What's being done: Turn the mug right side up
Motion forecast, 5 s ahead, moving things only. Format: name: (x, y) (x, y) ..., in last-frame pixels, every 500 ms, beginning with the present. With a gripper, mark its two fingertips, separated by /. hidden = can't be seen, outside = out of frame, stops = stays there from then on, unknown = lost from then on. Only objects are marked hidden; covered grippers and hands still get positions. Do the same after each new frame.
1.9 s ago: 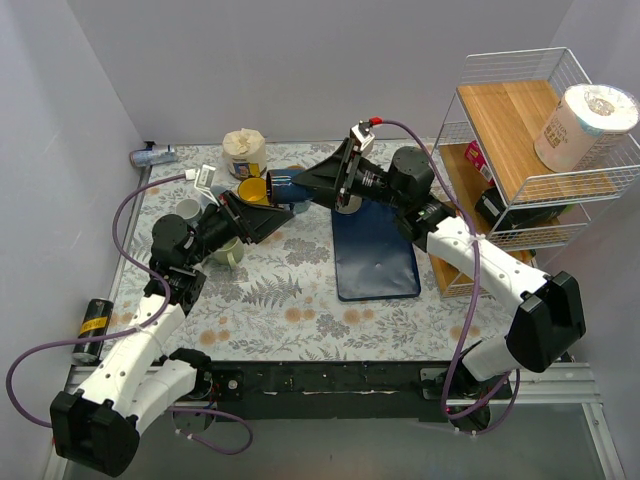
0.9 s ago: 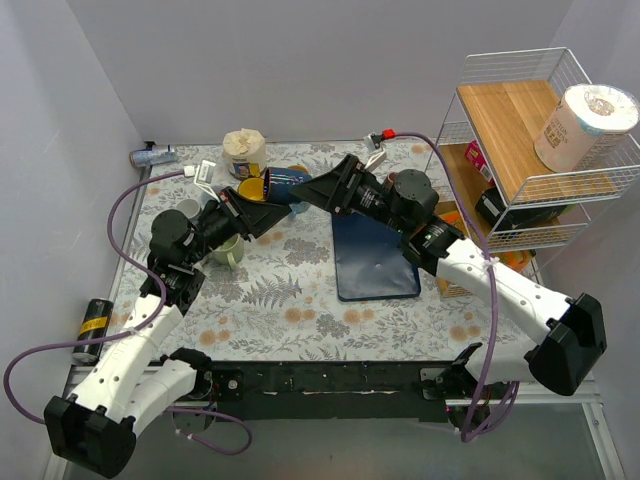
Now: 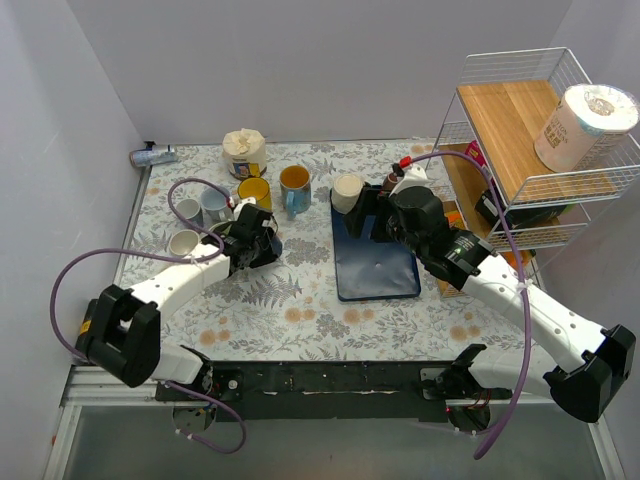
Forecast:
robot's left gripper: (266, 257)/(271, 256) (258, 256)/(263, 255) (255, 251)/(270, 247) (246, 231)/(279, 219) (253, 228)/(284, 213) (255, 236)/(287, 222) stops
robot's right gripper: (345, 218)/(377, 218) (347, 228)/(380, 227) (347, 230)/(381, 229) (352, 213)/(386, 204) (364, 203)/(381, 176) (361, 202)/(370, 175) (359, 210)/(364, 184) (364, 224)/(369, 200) (365, 215)/(369, 200) (366, 202)/(366, 200) (364, 207)/(366, 206)

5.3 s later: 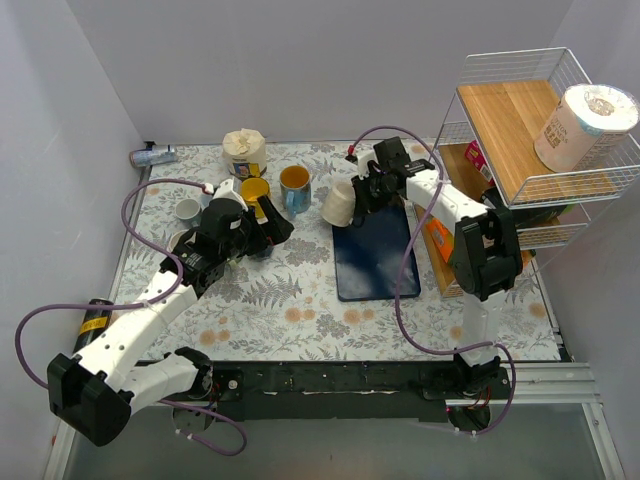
cream mug: (340, 203) (332, 201) (323, 194) (327, 197) (331, 196) (325, 204) (309, 216) (301, 228) stops
robot's left gripper: (261, 237)/(292, 225) (291, 244)/(316, 240) (315, 226)/(331, 228) (324, 228)/(330, 228) (328, 227)/(329, 226) (322, 231)/(325, 230) (304, 240)/(308, 238) (296, 246)/(301, 245) (293, 245)/(298, 244) (281, 247)/(312, 242) (281, 222)/(316, 214)
robot's right gripper: (357, 213)/(359, 212) (345, 218)/(347, 218) (327, 218)/(328, 219) (330, 221)/(331, 222) (330, 220)/(331, 221) (324, 225)/(329, 232) (336, 244)/(352, 251) (350, 252)/(372, 256) (352, 240)/(377, 237) (363, 199)/(396, 188) (379, 187)/(408, 172)

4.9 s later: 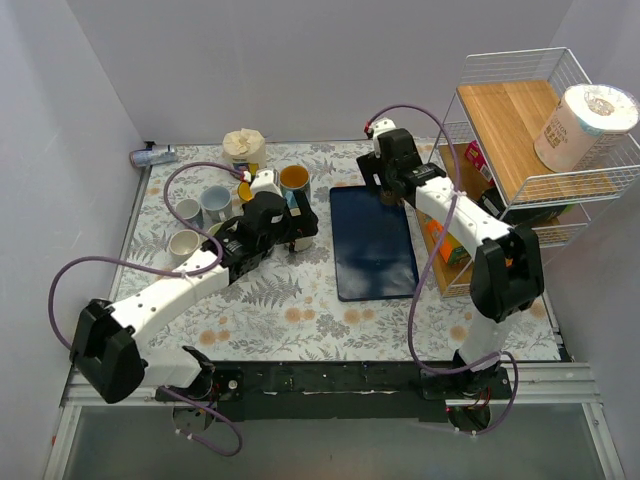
small brown mug: (391, 189) (391, 189) (389, 191) (383, 198) (377, 209) (363, 215) (333, 196) (314, 192) (309, 187) (305, 184) (275, 218)
robot's left gripper: (281, 225)/(316, 218) (279, 228)/(313, 219) (277, 233)/(310, 224) (276, 237)/(309, 228) (274, 237)/(307, 228) (279, 241)/(311, 234) (301, 235)/(327, 236) (311, 216)/(331, 214) (311, 208)/(320, 205) (312, 204)/(314, 203) (278, 239)/(281, 237)
robot's right gripper: (376, 183)/(406, 169) (378, 185)/(404, 168) (381, 190)/(403, 176) (376, 190)/(393, 180) (372, 202)/(389, 197) (361, 207)/(377, 208) (341, 185)/(351, 192) (323, 178)/(327, 189) (321, 177)/(322, 188) (321, 175)/(321, 187) (322, 201)/(336, 218)

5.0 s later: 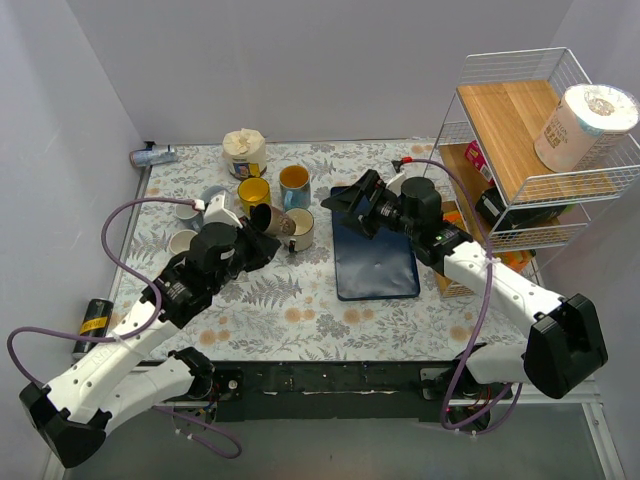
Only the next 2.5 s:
small brown mug: (273, 220) (268, 255) (281, 274) (292, 276) hidden (292, 276)
robot's left gripper: (275, 242)/(278, 240) (265, 278)/(268, 277) (280, 291)/(283, 291) (287, 292)/(293, 291) (274, 284)/(310, 280) (253, 249)/(290, 244)
robot's right gripper: (324, 201)/(338, 218) (364, 191)/(381, 207) (368, 199)/(385, 214) (351, 204)/(363, 214) (342, 210)/(354, 218) (328, 226)/(349, 222)

